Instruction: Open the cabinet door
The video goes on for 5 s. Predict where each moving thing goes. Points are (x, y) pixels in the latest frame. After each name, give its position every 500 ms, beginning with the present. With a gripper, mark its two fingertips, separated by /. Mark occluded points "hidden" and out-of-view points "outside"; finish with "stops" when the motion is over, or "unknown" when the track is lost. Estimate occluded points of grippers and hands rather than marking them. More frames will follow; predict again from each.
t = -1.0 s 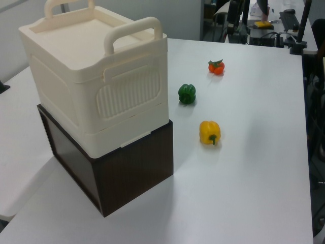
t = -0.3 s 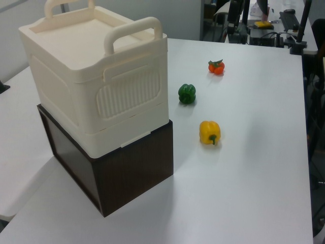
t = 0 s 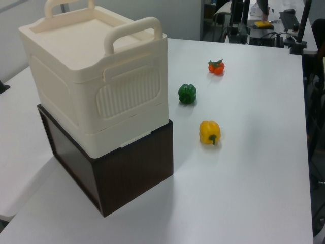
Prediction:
gripper: (233, 26)/(234, 35) (223, 31)/(233, 38) (208, 41)/(217, 45) (190, 44)/(198, 49) (179, 48)/(185, 52) (167, 53)/(172, 57) (164, 58)/(169, 62) (158, 63)/(163, 67) (158, 65)/(161, 68) (161, 65)/(164, 67) (174, 59)/(177, 61)

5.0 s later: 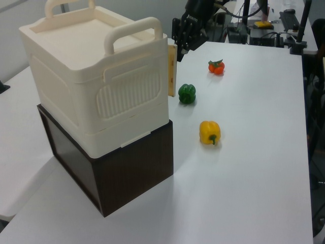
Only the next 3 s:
cream cabinet door: (145, 60) (150, 56) (151, 50) (147, 44) (142, 41) (139, 40) (139, 40)
gripper: (174, 59)/(177, 61) (182, 52)/(185, 54) (188, 43)/(189, 43) (179, 33)/(179, 33) (171, 26)/(171, 27) (180, 16)/(181, 21) (211, 16)/(210, 23)

